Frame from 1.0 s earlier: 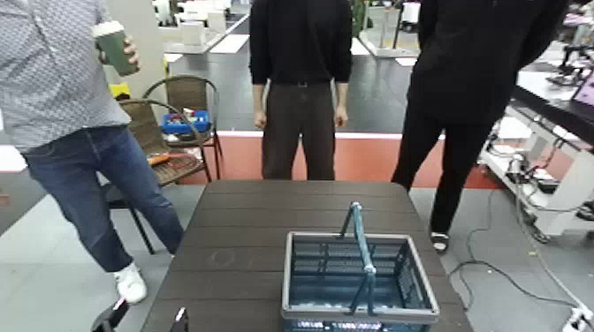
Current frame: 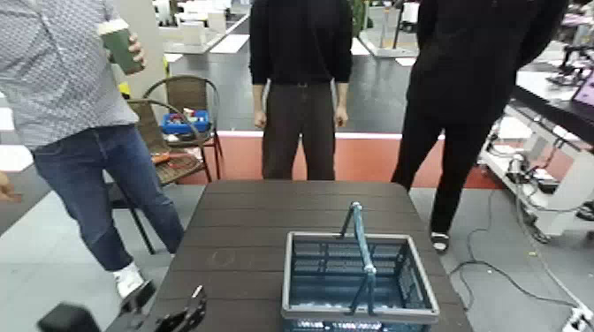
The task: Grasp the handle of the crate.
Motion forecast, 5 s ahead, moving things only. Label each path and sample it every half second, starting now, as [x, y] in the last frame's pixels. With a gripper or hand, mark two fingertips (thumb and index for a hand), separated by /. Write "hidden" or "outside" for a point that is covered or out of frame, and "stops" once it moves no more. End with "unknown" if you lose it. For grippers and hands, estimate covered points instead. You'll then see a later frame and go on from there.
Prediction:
left gripper: [151, 283]/[201, 288] [194, 272]/[231, 271] [238, 261]/[261, 253] [273, 256]/[294, 244] [309, 251]/[328, 235] [332, 246]/[350, 227] [348, 242]/[366, 222] [360, 243]/[380, 222] [370, 242]/[386, 230] [372, 244]/[380, 236] [365, 239]/[370, 233]
hand of person in checked shirt on the left: [15, 190]/[21, 199] [24, 189]/[30, 198] [32, 188]/[39, 198] [38, 190]/[43, 199] [43, 191]/[47, 201] [23, 196]/[29, 205] [18, 197]/[24, 206] [49, 189]/[54, 198] [72, 184]/[76, 194] [43, 193]/[50, 202] [13, 201]/[19, 210]
hand of person in checked shirt on the right: [104, 49]/[130, 37] [113, 50]/[139, 38] [122, 50]/[148, 39] [124, 50]/[150, 38] [125, 49]/[152, 37] [105, 50]/[132, 39] [98, 50]/[126, 40] [131, 50]/[160, 39] [156, 51]/[185, 41] [130, 50]/[159, 39] [103, 49]/[132, 37]
hand of person in black sweater on the left: [265, 123]/[261, 129] [265, 123]/[261, 129] [265, 123]/[261, 129] [265, 123]/[261, 129] [265, 123]/[261, 128] [258, 122]/[254, 127] [228, 127]/[224, 133] [209, 129]/[205, 136] [206, 128]/[202, 134] [208, 128]/[204, 134] [211, 129]/[207, 136]
hand of person in black sweater on the right: [336, 121]/[340, 127] [336, 121]/[340, 127] [336, 121]/[340, 127] [336, 121]/[340, 126] [336, 120]/[340, 126] [335, 121]/[339, 126] [306, 118]/[310, 123] [280, 115]/[283, 121] stops

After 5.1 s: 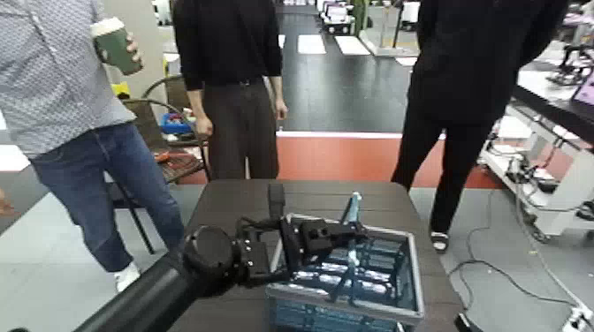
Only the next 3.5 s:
blue plastic crate with handle: [345, 275] [332, 273] [319, 285] [322, 305] [320, 315] [317, 323] stops
left gripper: [363, 236]/[368, 231] [348, 235]/[353, 229] [336, 246]/[340, 241] [330, 265]/[334, 259] [326, 275]/[329, 269] [322, 283]/[326, 276] stops
hand of person in checked shirt on the left: [6, 203]/[13, 211] [43, 191]/[48, 201] [73, 180]/[76, 189] [74, 178]/[76, 188] [43, 190]/[46, 199] [21, 200]/[26, 207] [39, 195]/[43, 204] [49, 193]/[54, 202]
hand of person in checked shirt on the right: [97, 48]/[126, 36] [124, 48]/[154, 36] [156, 47]/[184, 35] [161, 49]/[188, 36] [136, 50]/[165, 38] [117, 51]/[149, 39] [129, 50]/[158, 38] [135, 49]/[164, 37]

